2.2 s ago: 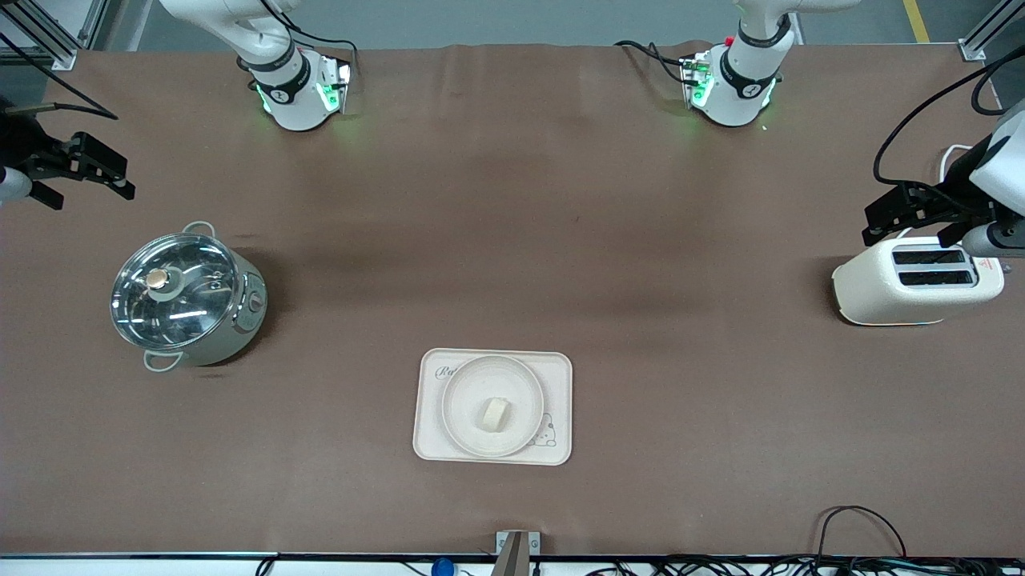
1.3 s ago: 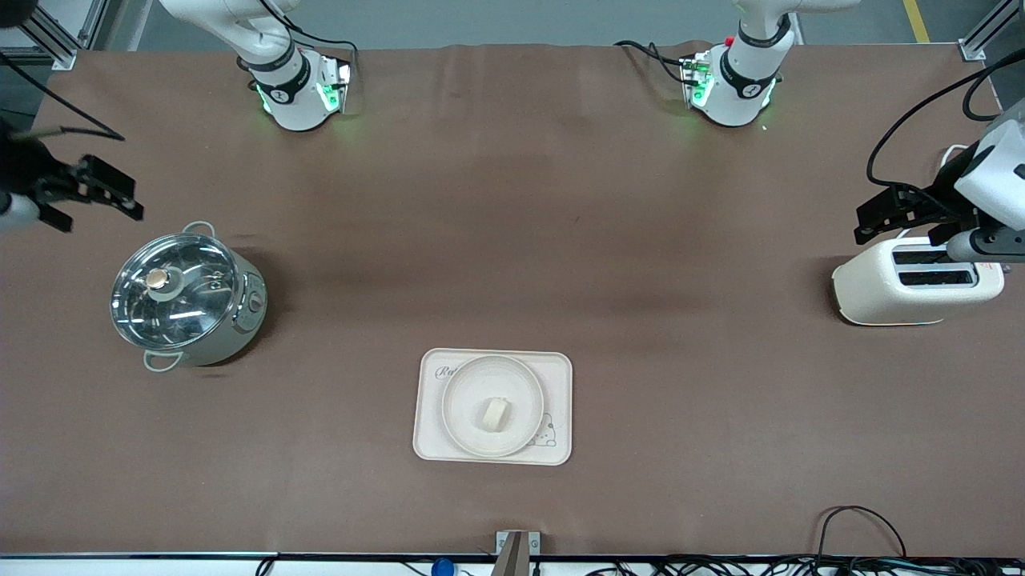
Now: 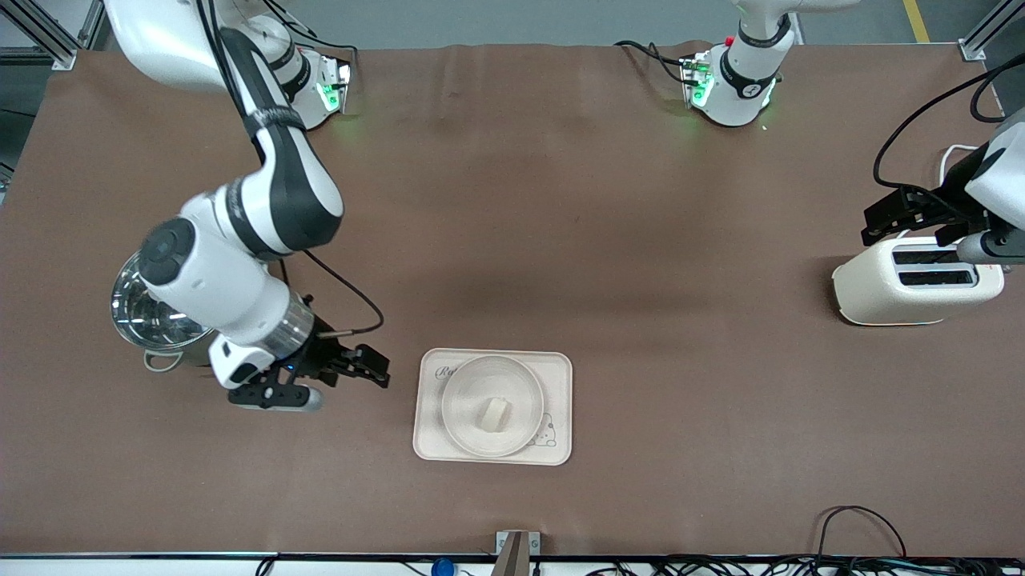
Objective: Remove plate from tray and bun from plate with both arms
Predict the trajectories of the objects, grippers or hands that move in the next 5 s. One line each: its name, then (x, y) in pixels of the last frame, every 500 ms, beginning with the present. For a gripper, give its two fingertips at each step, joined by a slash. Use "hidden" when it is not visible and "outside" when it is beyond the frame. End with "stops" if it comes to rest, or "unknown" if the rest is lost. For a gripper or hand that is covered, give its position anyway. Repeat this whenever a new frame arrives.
round cream plate: (493, 406) (493, 406) (493, 406) (493, 406) (494, 404) (495, 401) (495, 389) (495, 366) (496, 324) (512, 296) (510, 293)
small pale bun: (495, 414) (495, 414) (495, 414) (495, 414) (498, 410) (501, 406) (503, 393) (504, 372) (507, 332) (520, 304) (517, 300)
robot's right gripper: (338, 383)/(386, 384) (376, 388)/(418, 391) (428, 395)/(461, 396) (427, 400)/(456, 401) (433, 399)/(449, 400) (442, 398)/(449, 398) (448, 399)/(449, 399) (443, 373)/(445, 373) (446, 323)/(448, 323) (465, 299)/(467, 299) (463, 296)/(465, 296)

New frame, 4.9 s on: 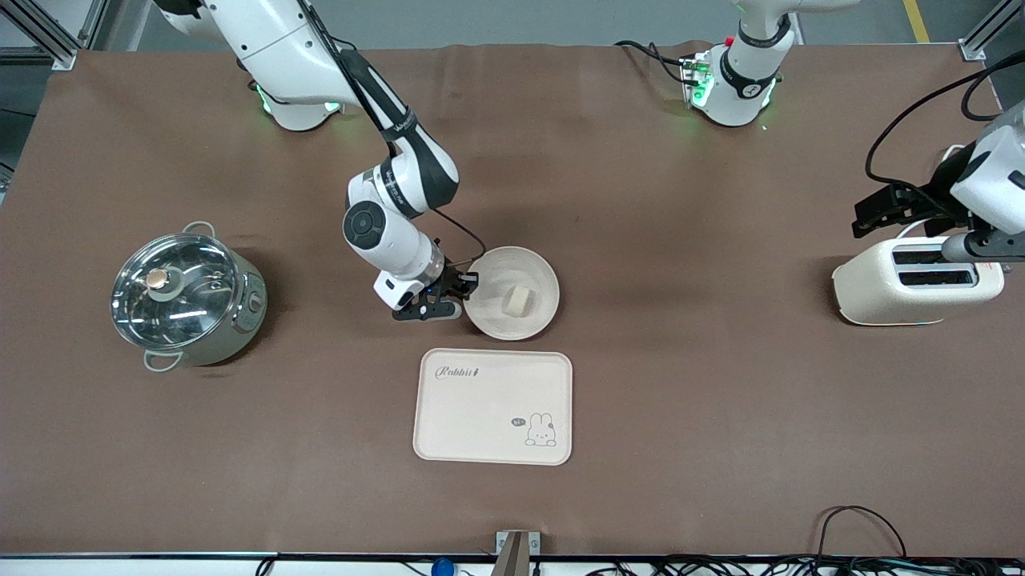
small pale bun: (517, 299) (516, 303) (517, 304) (517, 304) (517, 304) (517, 304) (549, 309) (708, 346) (719, 354) stops
robot's left gripper: (858, 232)/(925, 231) (709, 223)/(769, 215) (556, 289)/(605, 276) (507, 308)/(545, 291) (504, 304)/(532, 290) (510, 303)/(514, 301) (544, 301)/(546, 300) (709, 341)/(712, 340) (703, 347)/(721, 345) (704, 357)/(749, 353) (736, 355)/(791, 347)
robot's right gripper: (464, 296)/(466, 296) (451, 299)/(471, 297) (399, 315)/(441, 313) (244, 291)/(297, 289) (119, 261)/(180, 262) (40, 208)/(106, 208) (29, 204)/(96, 201) (40, 203)/(108, 200) (43, 194)/(111, 190) (52, 197)/(118, 193) (56, 204)/(121, 201)

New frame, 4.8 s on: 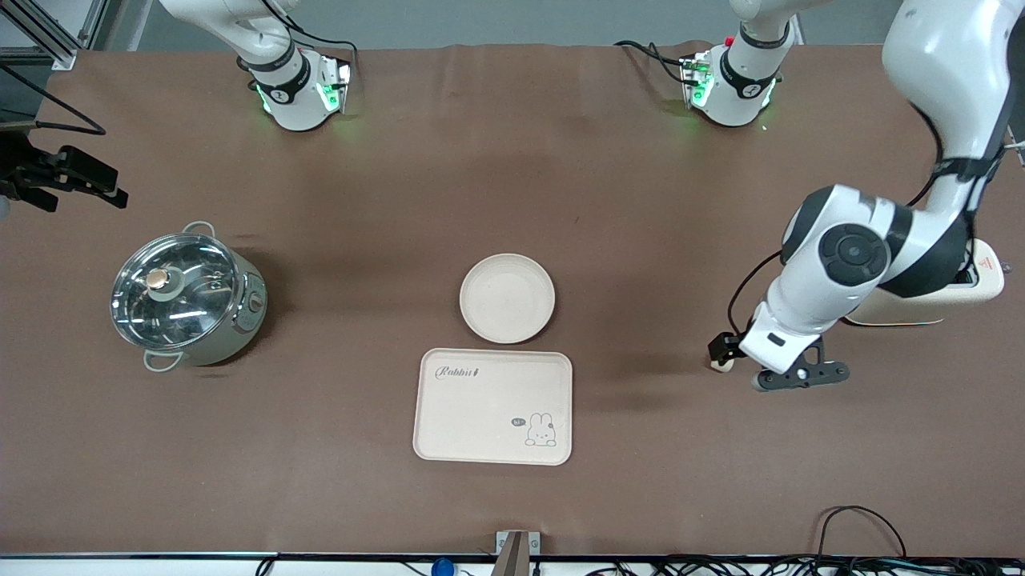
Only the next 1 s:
robot's left gripper: (722, 362)/(772, 356) (762, 333)/(820, 326) (834, 217)/(903, 210)

